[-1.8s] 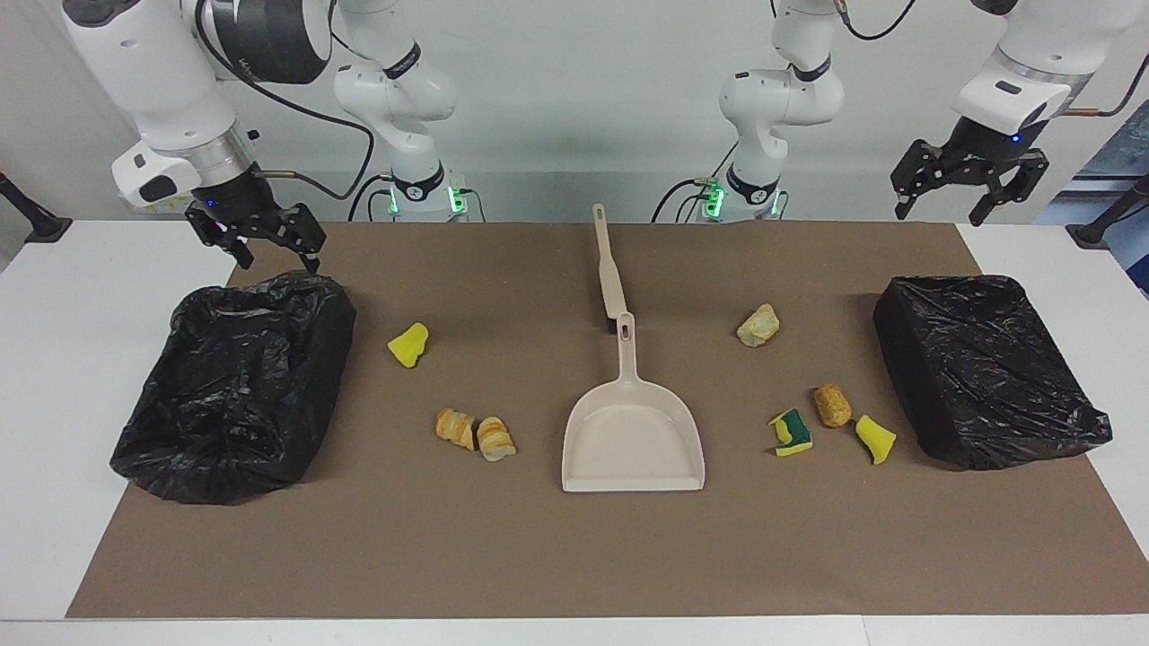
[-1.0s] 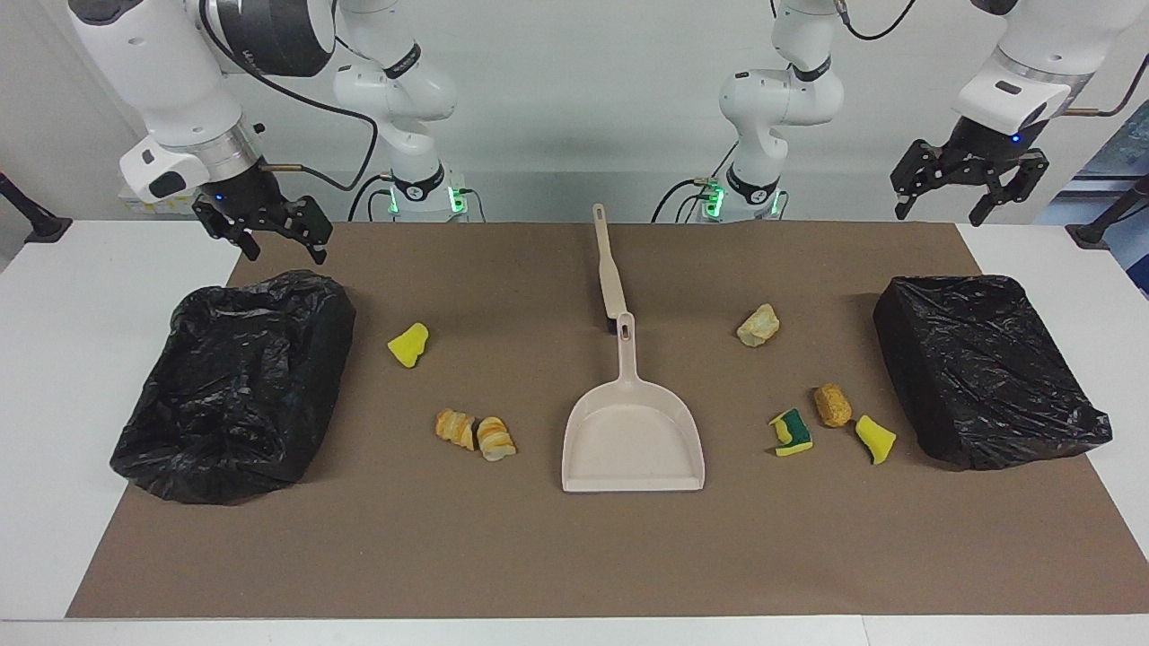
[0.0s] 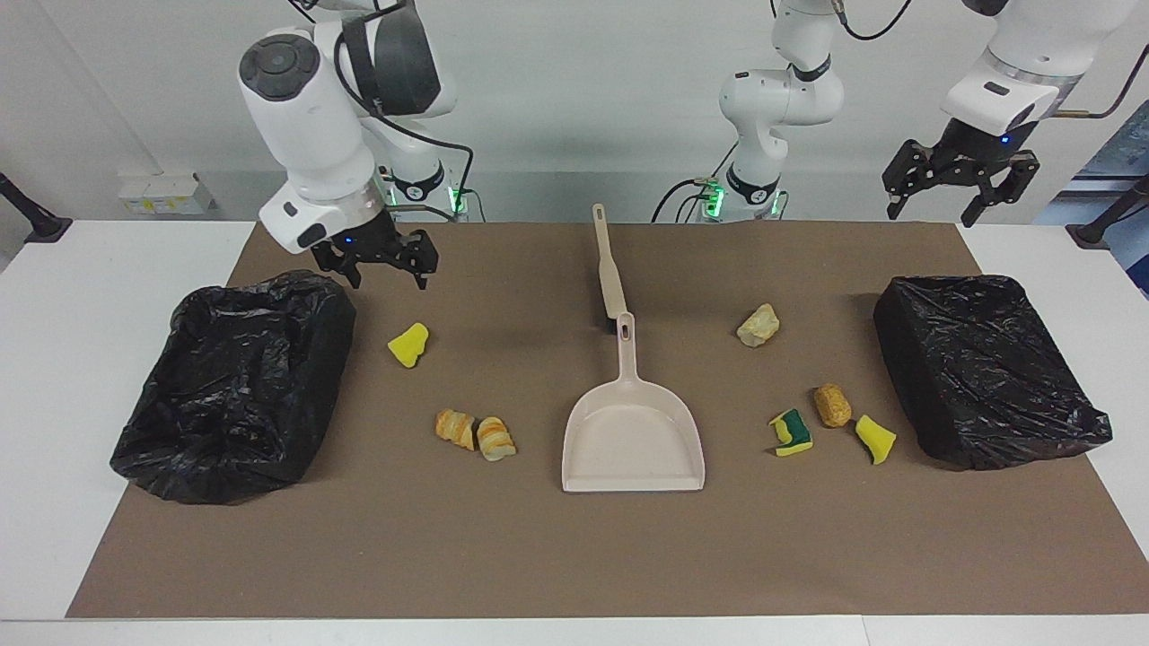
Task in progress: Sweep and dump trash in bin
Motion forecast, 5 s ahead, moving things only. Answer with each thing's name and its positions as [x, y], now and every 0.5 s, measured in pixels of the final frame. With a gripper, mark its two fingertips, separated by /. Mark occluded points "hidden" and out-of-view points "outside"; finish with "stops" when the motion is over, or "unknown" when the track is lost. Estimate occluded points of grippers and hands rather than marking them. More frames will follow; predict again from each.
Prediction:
beige dustpan: [632, 425] [632, 425] [632, 425] [632, 425] [626, 425] [593, 430] [542, 441] [547, 429] [549, 395] [548, 370] [553, 355]
beige hand brush: [610, 273] [610, 273] [610, 273] hidden hidden [610, 273] [610, 273] [604, 273] [613, 274] [664, 304] [741, 347]
robot's left gripper: [897, 214]/[967, 220] [828, 212]/[891, 222] [709, 226]/[762, 233] [658, 227]/[706, 233] [634, 220]/[681, 226] [599, 231]/[642, 236] [585, 234]/[625, 239] [596, 238]/[611, 240] [605, 235]/[616, 236] [644, 259]/[657, 258] [723, 293]/[737, 292]
robot's right gripper: [356, 282]/[417, 283] [458, 336]/[516, 336] [559, 345]/[611, 346] [600, 357]/[648, 358] [611, 362]/[628, 363] [579, 363]/[597, 363] [506, 365]/[525, 360] [489, 368]/[505, 359] [478, 363]/[488, 349] [471, 356]/[476, 340] [491, 351]/[492, 336]

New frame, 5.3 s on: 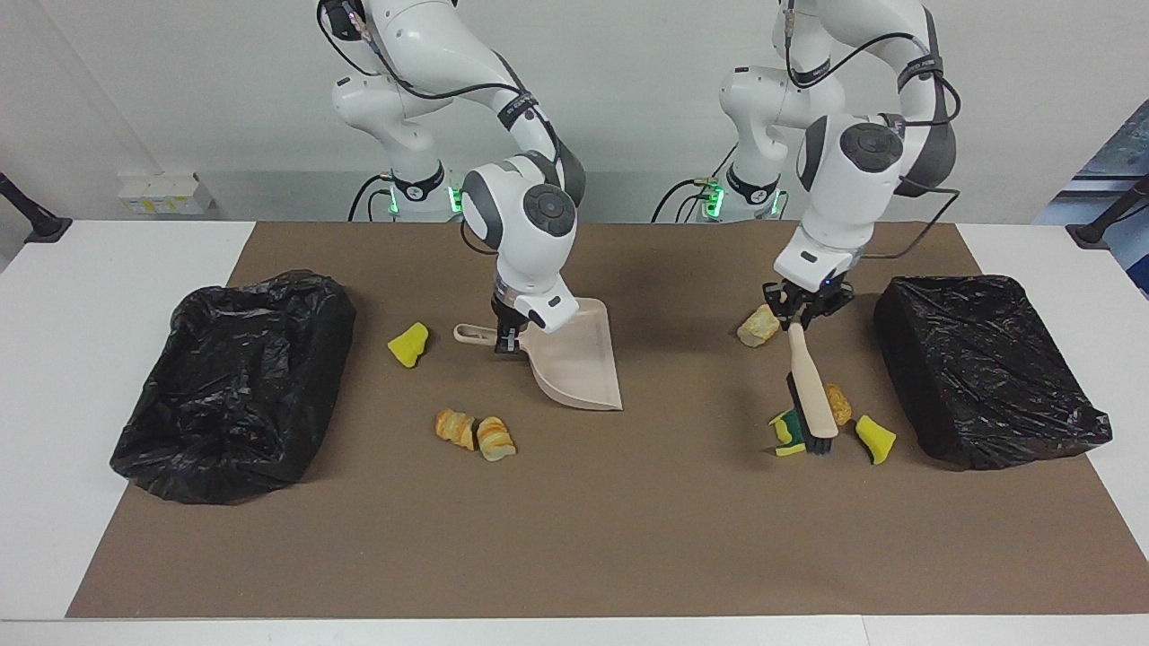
beige hand brush: [808, 382] [879, 432] [893, 417] [850, 395] [775, 373] [733, 342] [750, 317] [792, 306] [788, 295] [766, 318] [720, 327]
pale bread chunk: [758, 325] [758, 325] [758, 325] [758, 325] [758, 325] [758, 325] [758, 325] [758, 325] [758, 325] [744, 343] [697, 350]
green and yellow sponge: [790, 432] [790, 432] [790, 432] [784, 434] [737, 424] [694, 415] [686, 416] stops
brown bread roll: [831, 404] [831, 404] [831, 404] [803, 399] [736, 386] [695, 378] [689, 377] [689, 377] [689, 377] [689, 377] [673, 385]
yellow sponge wedge: [874, 438] [874, 438] [869, 432] [832, 415] [760, 385] [713, 363] [704, 357] [704, 357] [704, 357] [703, 357] [670, 364]
robot's left gripper: [786, 327]/[801, 327] [859, 374]/[875, 374] [883, 365]/[898, 365] [843, 340]/[858, 340] [762, 325]/[776, 327] [725, 290]/[739, 293] [738, 258]/[752, 259] [763, 257]/[776, 253] [753, 256]/[763, 250] [731, 283]/[743, 278] [701, 284]/[713, 283]

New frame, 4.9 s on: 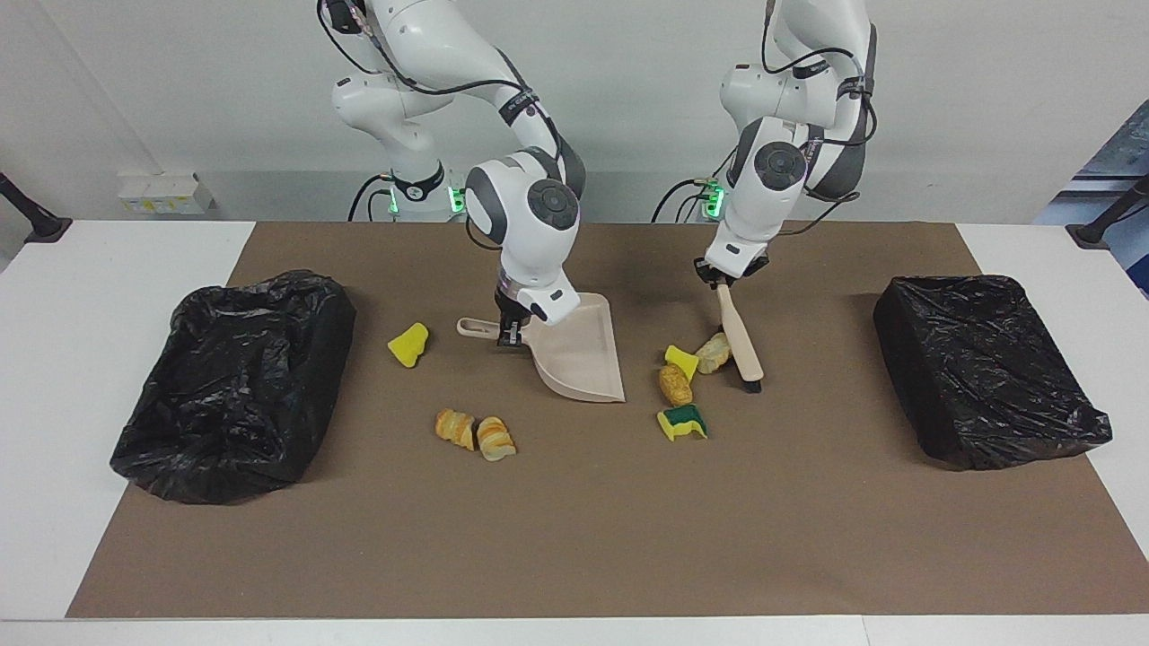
beige dustpan: [566, 346] [566, 346] [566, 346] [561, 347] [558, 348] [558, 351] [558, 352] [557, 352] [550, 353] [541, 351] [498, 345]
beige hand brush: [736, 330] [675, 319] [618, 311] [632, 315] [709, 360] [755, 412] [711, 394] [651, 351] [631, 336] [654, 337] [659, 319]
pale bread chunk: [713, 352] [650, 345] [595, 339] [565, 341] [562, 343] [562, 344] [562, 345] [562, 345] [552, 350] [539, 350] [499, 347]
green and yellow sponge: [682, 422] [682, 423] [682, 424] [682, 424] [682, 424] [682, 424] [674, 408] [616, 359] [586, 357] [575, 353] [537, 347]
brown bread roll: [675, 384] [667, 389] [666, 389] [666, 389] [666, 389] [666, 389] [661, 381] [627, 339] [577, 324] [561, 319] [521, 313]
yellow sponge wedge: [680, 361] [641, 372] [588, 373] [579, 375] [576, 375] [575, 378] [574, 379] [573, 379] [568, 380] [559, 379] [519, 377]
robot's left gripper: [713, 287]/[725, 285] [664, 275]/[677, 275] [612, 268]/[624, 270] [623, 259]/[636, 262] [701, 307]/[715, 309] [758, 362]/[773, 364] [725, 343]/[739, 348] [669, 302]/[681, 308] [633, 288]/[646, 291] [645, 285]/[658, 286] [644, 268]/[657, 268]
robot's right gripper: [503, 345]/[503, 331] [502, 345]/[503, 331] [502, 345]/[503, 331] [498, 346]/[500, 332] [497, 347]/[498, 332] [496, 346]/[498, 332] [496, 345]/[498, 331] [495, 346]/[498, 332] [488, 350]/[490, 336] [478, 354]/[479, 339] [428, 355]/[429, 339]

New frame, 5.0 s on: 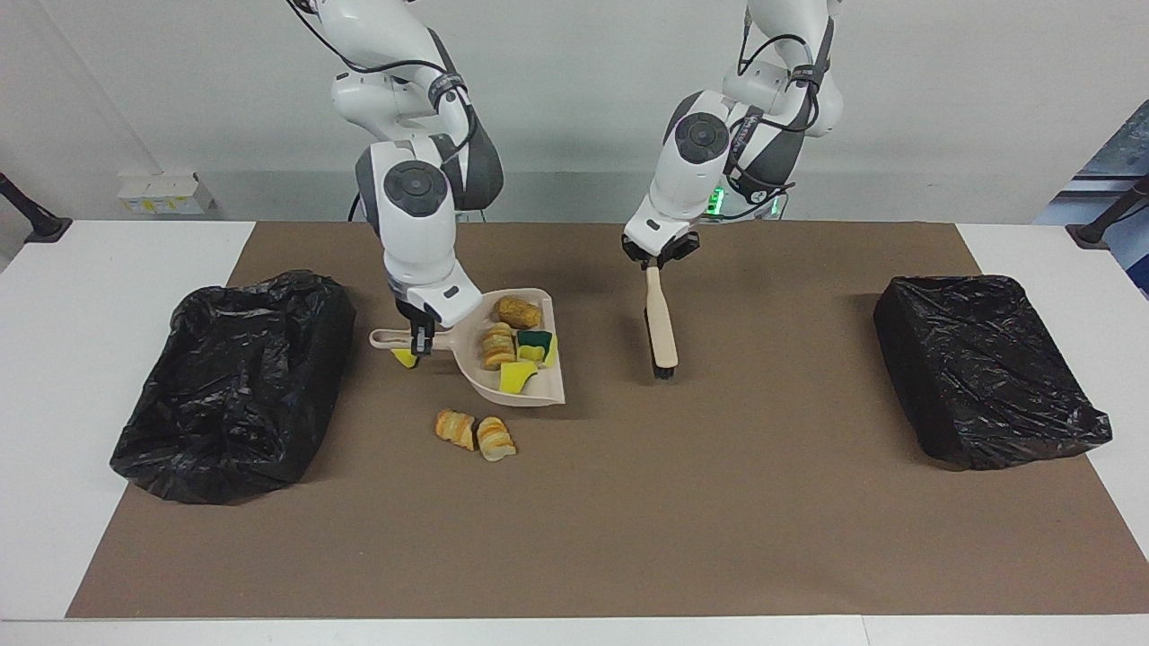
beige dustpan: [496, 345] [409, 344] [285, 335] [177, 333] [126, 331] [100, 308] [80, 291] [177, 312] [305, 336] [389, 357] [463, 373]
beige hand brush: [659, 318] [682, 323] [655, 299] [625, 269] [614, 247] stops
pale bread chunk: [497, 346] [415, 344] [294, 332] [188, 329] [160, 331] [223, 337] [223, 337] hidden [223, 337] stops
green and yellow sponge: [535, 346] [456, 344] [336, 335] [235, 333] [207, 338] [246, 334] [251, 335] hidden [251, 336] stops
brown bread roll: [519, 312] [443, 308] [330, 299] [229, 297] [197, 302] [267, 319] [267, 319] [267, 319] hidden hidden [267, 319]
yellow sponge wedge: [517, 377] [432, 376] [302, 367] [192, 363] [152, 364] [164, 351] [186, 364] stops
robot's left gripper: [644, 268]/[657, 267] [669, 281]/[681, 280] [652, 267]/[665, 266] [605, 229]/[617, 229] [600, 213]/[611, 213] [597, 208]/[608, 207] [596, 215]/[621, 215] [619, 238]/[664, 242] [687, 259]/[741, 264] [783, 246]/[846, 253] [871, 206]/[940, 214]
robot's right gripper: [424, 354]/[425, 338] [331, 353]/[334, 336] [196, 339]/[204, 322] [62, 319]/[73, 303] [22, 306]/[32, 289] outside/[1, 260] outside [77, 286]/[87, 270] [217, 302]/[230, 288] [334, 309]/[351, 300] [440, 306]/[458, 303]

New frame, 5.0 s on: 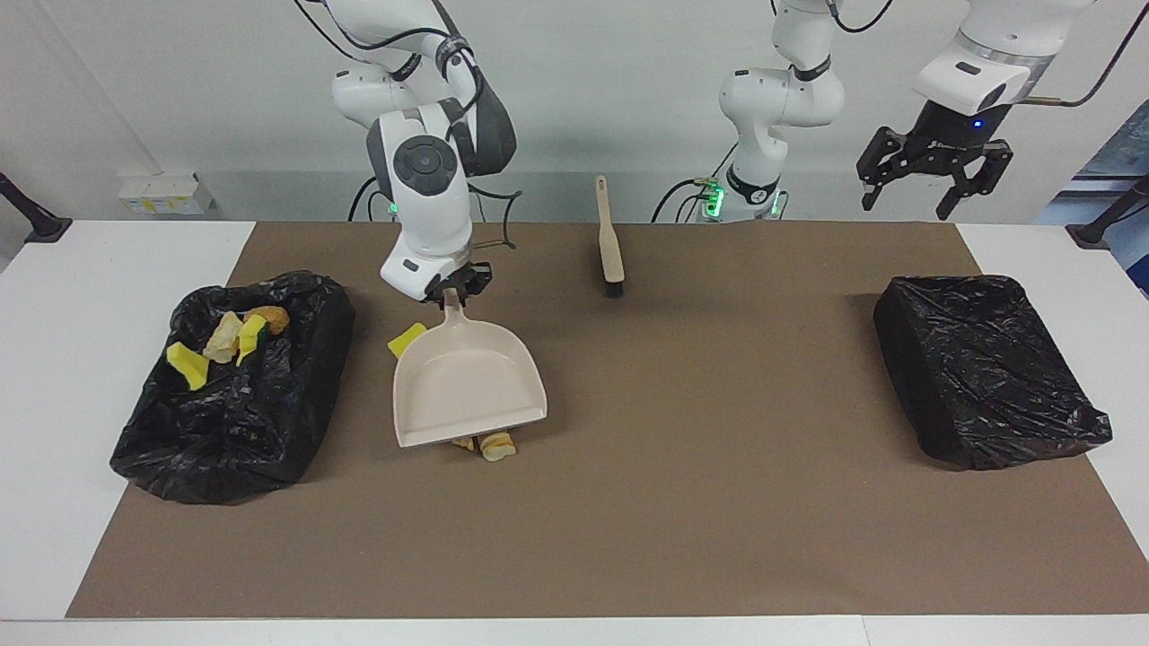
beige dustpan: [467, 373] [551, 386] [585, 411] [596, 425] stops
beige hand brush: [609, 242] [609, 242] [609, 242] [609, 242] [609, 242] [609, 242] [609, 242] [609, 242] hidden hidden [510, 280]
robot's left gripper: [873, 205]/[942, 213] [894, 200]/[964, 207] [900, 199]/[970, 205] [899, 192]/[969, 199] [898, 199]/[969, 207] [813, 269]/[881, 281] [692, 306]/[753, 319] [604, 329]/[658, 339] [577, 347]/[626, 353] [579, 353]/[615, 355] [593, 357]/[609, 358]
robot's right gripper: [446, 307]/[464, 304] [537, 318]/[554, 318] [579, 359]/[596, 359] [569, 343]/[612, 344] [566, 274]/[614, 273] [579, 235]/[622, 235] [586, 220]/[622, 218] [589, 218]/[619, 217] [598, 212]/[613, 212] [583, 213]/[594, 214] [540, 225]/[552, 226]

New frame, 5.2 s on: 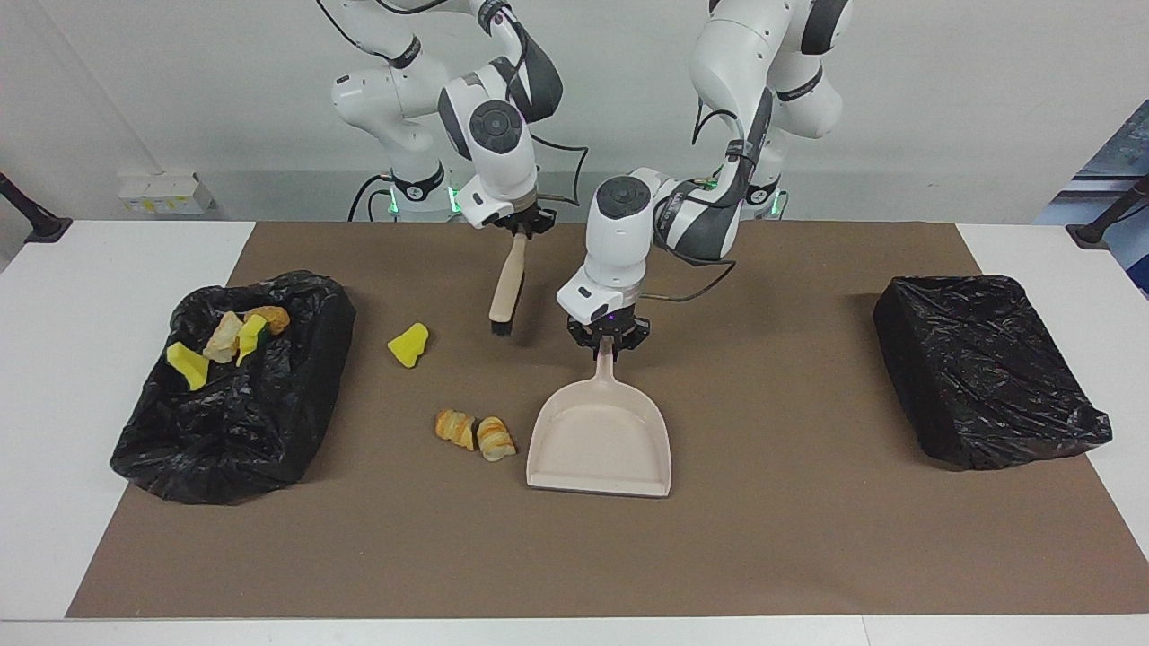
beige dustpan: [600, 427] [626, 422] [637, 422] [635, 405] [637, 401] stops
beige hand brush: [510, 280] [434, 305] [388, 303] [417, 333] [436, 358] [425, 374] [426, 387] [467, 391] [497, 396] [524, 401] [567, 384]
yellow sponge piece: [409, 345] [409, 345] [409, 345] [435, 360] [462, 385] [461, 397] [461, 397] [491, 397] [514, 389] [534, 381] [569, 370]
small croissant piece: [456, 429] [456, 429] [456, 429] [456, 429] [458, 431] [461, 434] [463, 434] [498, 437] [526, 427] [551, 414] [600, 391]
striped croissant piece: [496, 438] [496, 438] [496, 438] [496, 438] [496, 438] [496, 438] [497, 438] [524, 443] [550, 445] [575, 447] [610, 440]
robot's left gripper: [598, 357]/[613, 358] [650, 345]/[666, 351] [685, 355]/[698, 365] [696, 356]/[705, 369] stops
robot's right gripper: [515, 235]/[527, 237] [449, 259]/[461, 262] [410, 259]/[422, 263] [427, 293]/[439, 296] [447, 312]/[460, 312] [416, 322]/[431, 323] [422, 340]/[435, 340] [449, 348]/[462, 345] [416, 372]/[430, 369] [481, 365]/[493, 361] [549, 333]/[561, 327]

